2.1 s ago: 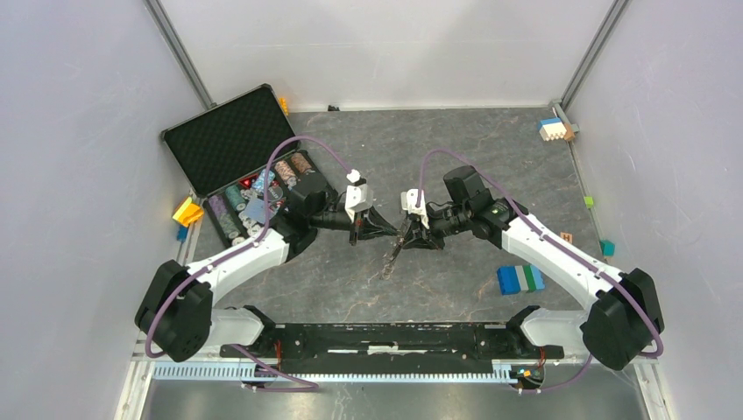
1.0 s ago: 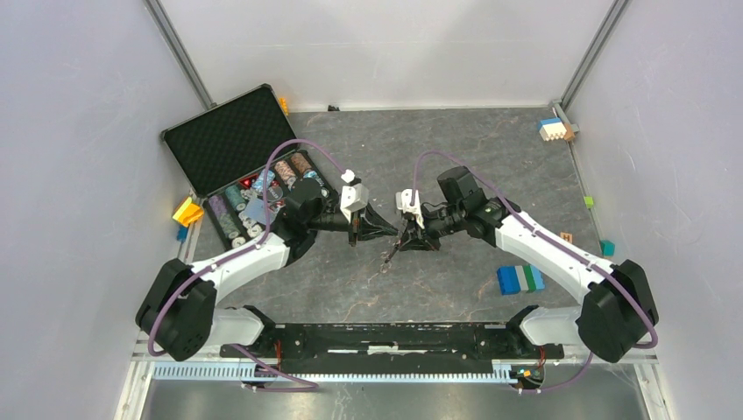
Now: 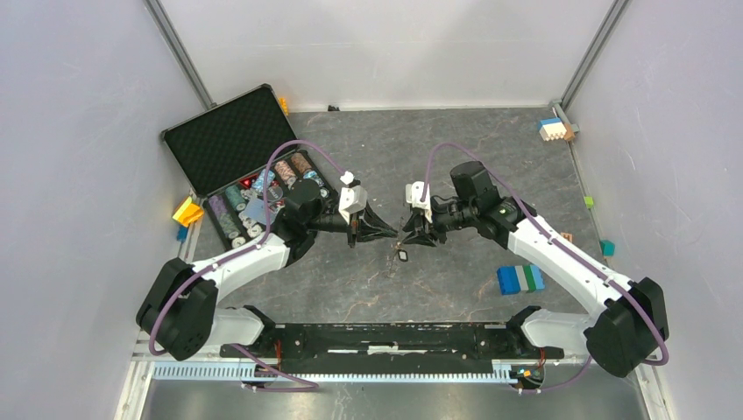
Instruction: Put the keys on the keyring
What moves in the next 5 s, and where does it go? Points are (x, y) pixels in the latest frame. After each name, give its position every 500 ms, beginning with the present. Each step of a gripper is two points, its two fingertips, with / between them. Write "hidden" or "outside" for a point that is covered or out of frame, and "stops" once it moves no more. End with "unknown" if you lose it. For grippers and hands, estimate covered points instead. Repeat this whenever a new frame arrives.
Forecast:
key with black tag: (402, 252) (402, 252) (402, 251) (401, 247) (405, 254) (401, 254) (401, 251) (393, 255) (392, 239) stops
robot's left gripper: (398, 234)/(398, 234) (398, 234)/(398, 234) (398, 234)/(398, 234) (397, 234)/(397, 234) (395, 240)/(395, 240) (395, 241)/(395, 241) (397, 233)/(397, 233) (397, 233)/(397, 233) (391, 235)/(391, 235) (351, 220)/(355, 231) (340, 220)/(349, 241)
robot's right gripper: (403, 240)/(403, 230) (401, 241)/(400, 232) (399, 237)/(399, 234) (401, 235)/(401, 235) (403, 236)/(403, 236) (402, 237)/(402, 233) (403, 242)/(403, 235) (404, 240)/(404, 233) (406, 245)/(406, 235) (395, 239)/(398, 226) (377, 222)/(381, 211)

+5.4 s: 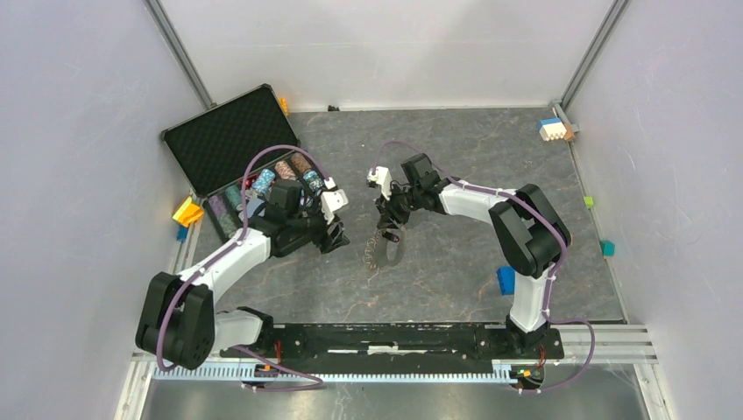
robot's left gripper: (340, 220)/(349, 240) (345, 214)/(356, 233) (365, 208)/(377, 219) (373, 216)/(382, 224) (374, 216)/(382, 222) (375, 220)/(383, 226) stops
robot's right gripper: (379, 226)/(381, 218) (380, 227)/(382, 220) (401, 231)/(403, 224) (408, 234)/(410, 227) stops

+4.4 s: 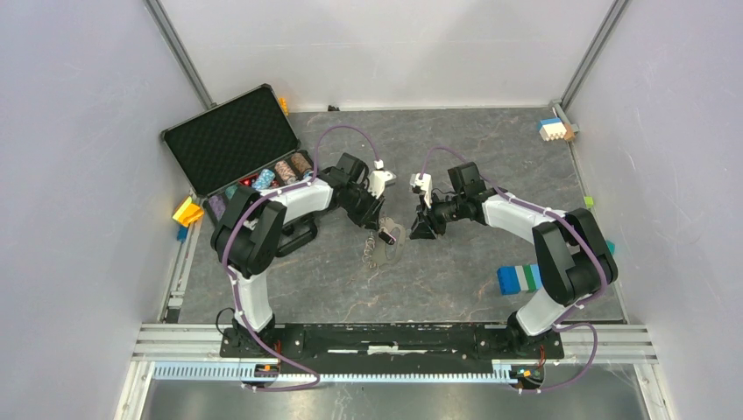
robot's left gripper: (376, 226)/(379, 229) (378, 222)/(381, 225) (376, 225)/(379, 227) (377, 227)/(378, 228) (378, 227)/(378, 227) (382, 220)/(382, 220) (388, 221)/(388, 221) (393, 222)/(393, 222) stops
robot's right gripper: (410, 236)/(412, 229) (410, 236)/(412, 229) (410, 236)/(412, 230) (410, 236)/(412, 230) (411, 236)/(412, 229) (409, 239)/(410, 232) (401, 231)/(401, 222) (396, 223)/(396, 215) (395, 224)/(396, 219) (395, 225)/(395, 224) (396, 228)/(396, 228)

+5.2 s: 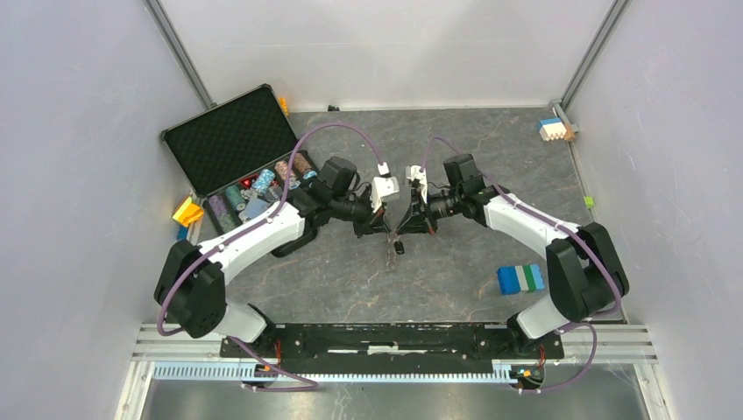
robot's right gripper: (397, 231)/(397, 231) (397, 235)/(397, 235) (392, 243)/(392, 243) (399, 246)/(397, 237) (399, 239)/(398, 232) (396, 236)/(395, 231) (401, 239)/(400, 235) (396, 240)/(396, 236) stops

